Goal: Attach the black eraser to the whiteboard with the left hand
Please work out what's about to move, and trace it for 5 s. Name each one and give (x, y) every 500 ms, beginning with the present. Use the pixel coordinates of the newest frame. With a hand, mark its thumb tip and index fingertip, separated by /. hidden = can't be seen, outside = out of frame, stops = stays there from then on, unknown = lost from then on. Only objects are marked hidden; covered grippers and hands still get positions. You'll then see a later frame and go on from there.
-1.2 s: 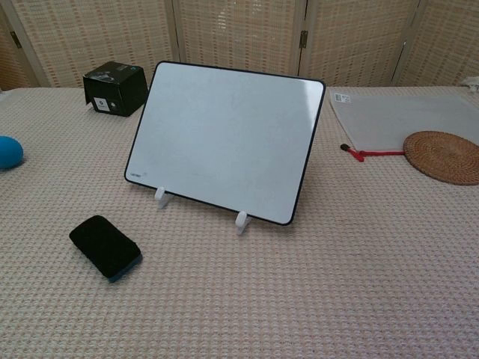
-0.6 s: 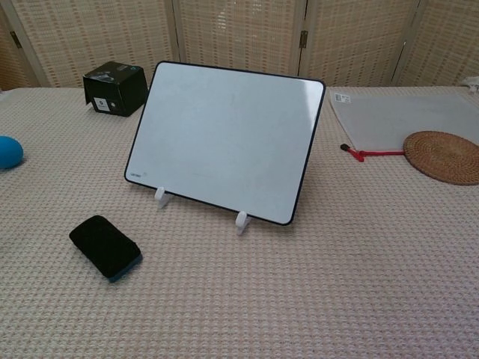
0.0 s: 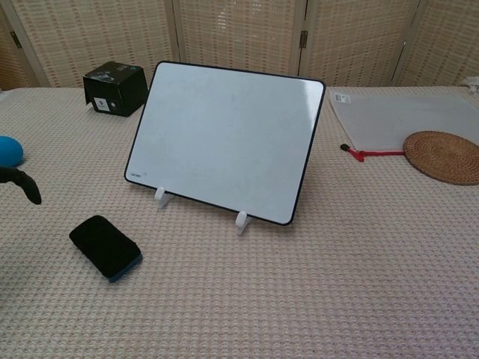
black eraser with blue base: (106, 248) (106, 248) (106, 248) (106, 248) (108, 231) (128, 191) (165, 149) (186, 142) (195, 142) (199, 141) (199, 141)
left silver robot hand: (0, 254)/(38, 203) (32, 258)/(88, 209) (64, 261)/(112, 221) (73, 264)/(118, 225) (86, 246)/(121, 212) (115, 204)/(134, 172) (156, 165)/(167, 130) (178, 156)/(188, 124) (186, 156)/(198, 121) (189, 159)/(207, 111) (145, 166)/(166, 98)

